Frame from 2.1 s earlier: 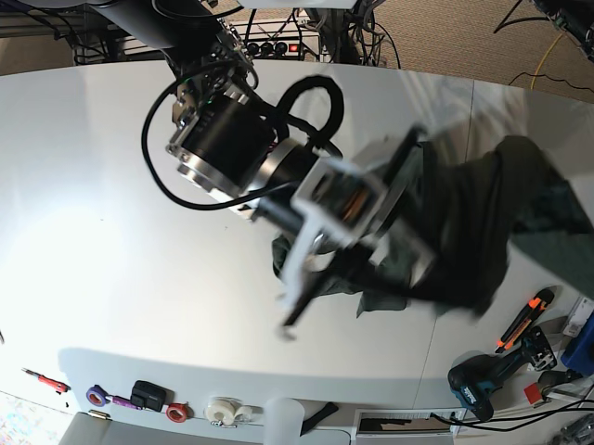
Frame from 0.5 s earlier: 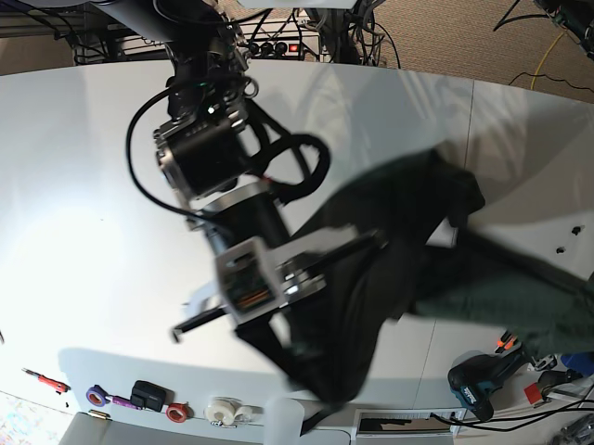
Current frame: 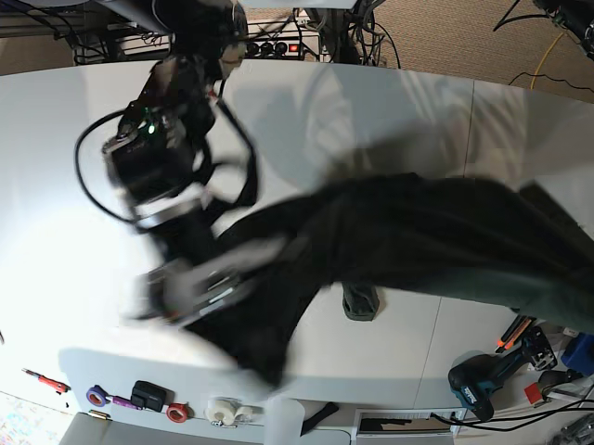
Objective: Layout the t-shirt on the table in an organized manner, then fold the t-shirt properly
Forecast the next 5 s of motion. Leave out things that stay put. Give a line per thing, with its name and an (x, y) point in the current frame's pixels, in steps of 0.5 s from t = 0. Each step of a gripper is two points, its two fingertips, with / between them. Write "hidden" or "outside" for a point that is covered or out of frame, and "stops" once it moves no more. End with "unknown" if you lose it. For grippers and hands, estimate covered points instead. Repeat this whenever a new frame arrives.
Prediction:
dark green t-shirt: (397, 250) (478, 206) (464, 203) (451, 200) (412, 197) (355, 193) (299, 189) (296, 188) (297, 187) (290, 187) (271, 197)
robot's left gripper: outside outside outside outside outside (588, 242)/(585, 240) outside outside outside (566, 258)/(564, 258) (500, 314)/(498, 313)
robot's right gripper: (264, 378)/(261, 378) (437, 257)/(435, 260) (212, 334)/(210, 334) (293, 195)/(291, 196) (130, 219)/(129, 219) outside outside outside outside (17, 210)/(15, 209) (31, 215)/(29, 215)

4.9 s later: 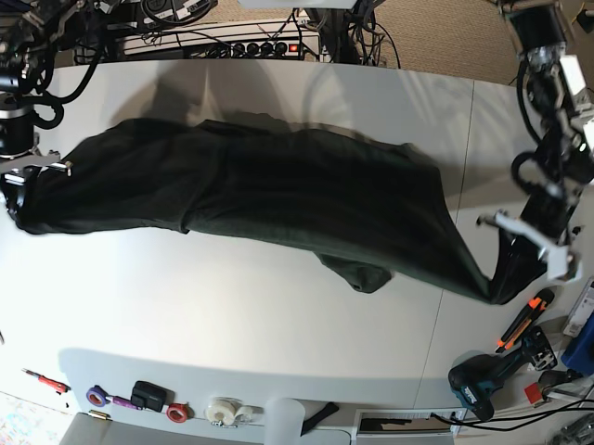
dark green t-shirt: (273, 193) (262, 212) (252, 211) (242, 204) (237, 200) (237, 200) (237, 200) (237, 200) (236, 200) (234, 201) (228, 201)
robot's left gripper: (509, 304)/(507, 304) (503, 345)/(501, 345) (509, 330)/(505, 331) (510, 321)/(486, 318) (423, 250)/(404, 233) (427, 236)/(409, 216) (430, 232)/(413, 210) (428, 229)/(411, 207) (421, 227)/(407, 211) (412, 248)/(411, 247) (427, 303)/(426, 302)
robot's right gripper: (27, 215)/(26, 214) (39, 230)/(38, 229) (54, 225)/(53, 224) stops

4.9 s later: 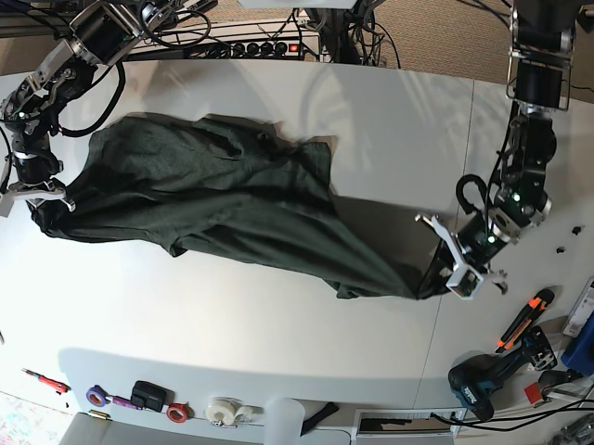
robot's left gripper: (427, 302)/(426, 301) (434, 271)/(433, 270) (454, 278)/(440, 268) (450, 229)/(431, 216) (426, 234)/(408, 224) (423, 232)/(422, 231) (438, 241)/(419, 230) (427, 242)/(427, 242) (402, 235)/(402, 235) (443, 250)/(421, 237) (421, 249)/(417, 247)

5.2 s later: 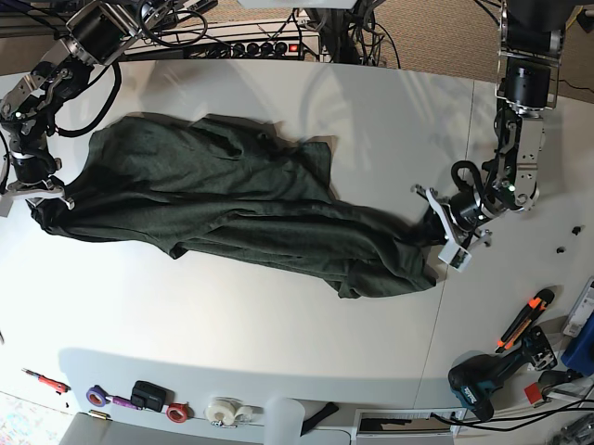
dark green t-shirt: (235, 204) (235, 204) (238, 203) (244, 202) (250, 200) stops
robot's left gripper: (418, 249)/(416, 248) (416, 248)/(415, 247) (409, 230)/(408, 229) (445, 216)/(443, 215) (452, 221)/(439, 213) (371, 250)/(360, 240) (308, 213)/(297, 200) (297, 205)/(287, 190) (304, 202)/(292, 187) stops
robot's right gripper: (55, 221)/(54, 220) (55, 221)/(54, 220) (55, 221)/(54, 220) (55, 221)/(54, 220) (62, 218)/(58, 216) (66, 218)/(52, 210) (94, 189)/(79, 189) (69, 195)/(53, 191) (141, 241)/(111, 244) (159, 231)/(130, 234) (172, 233)/(143, 237)

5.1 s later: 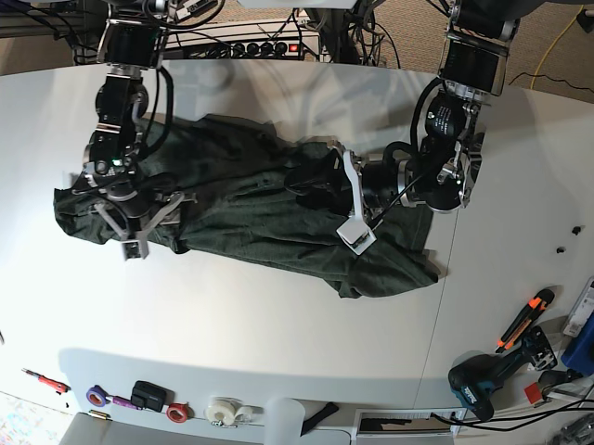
dark green t-shirt: (251, 199) (248, 203) (244, 206) (246, 205) (247, 204) (248, 204) (248, 204) (243, 206) (241, 220) (246, 234) (236, 216)
robot's left gripper: (303, 207)/(291, 192) (303, 207)/(292, 192) (304, 207)/(292, 192) (383, 198)/(365, 176) (371, 172)/(370, 171) (370, 194)/(368, 192) (376, 184)/(360, 163) (371, 180)/(370, 179) (371, 273)/(370, 272) (445, 356)/(444, 355) (422, 267)/(421, 265)
robot's right gripper: (178, 225)/(150, 228) (168, 228)/(166, 228) (152, 297)/(150, 297) (152, 297)/(150, 297) (152, 297)/(150, 297) (152, 297)/(150, 297) (152, 296)/(150, 296) (152, 296)/(150, 296) (151, 301)/(150, 301) (147, 311)/(145, 311) (146, 310)/(145, 310)

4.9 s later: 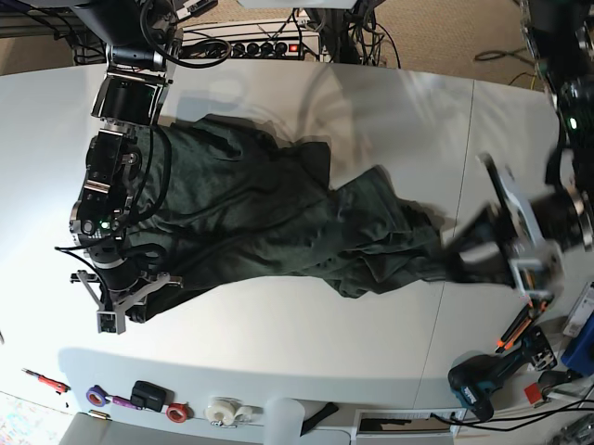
dark green t-shirt: (236, 216) (237, 216) (237, 216) (237, 216) (240, 214) (246, 208) (242, 205) (237, 212) (237, 237) (237, 250) (238, 258)
robot's left gripper: (430, 279)/(429, 277) (397, 224)/(381, 202) (356, 191)/(346, 166) (358, 206)/(353, 194) (380, 186)/(380, 186) (306, 158)/(306, 157) (223, 131)/(223, 130) (311, 225)/(311, 224) (358, 335)/(358, 335) outside (330, 430)/(330, 430)
robot's right gripper: (147, 311)/(145, 311) (147, 310)/(145, 310) (147, 309)/(145, 309) (147, 309)/(145, 309) (147, 309)/(146, 308) (147, 309)/(145, 309) (147, 309)/(145, 309) (127, 307)/(126, 307) (98, 319)/(96, 319) (100, 312)/(98, 311) (97, 307)/(95, 306)

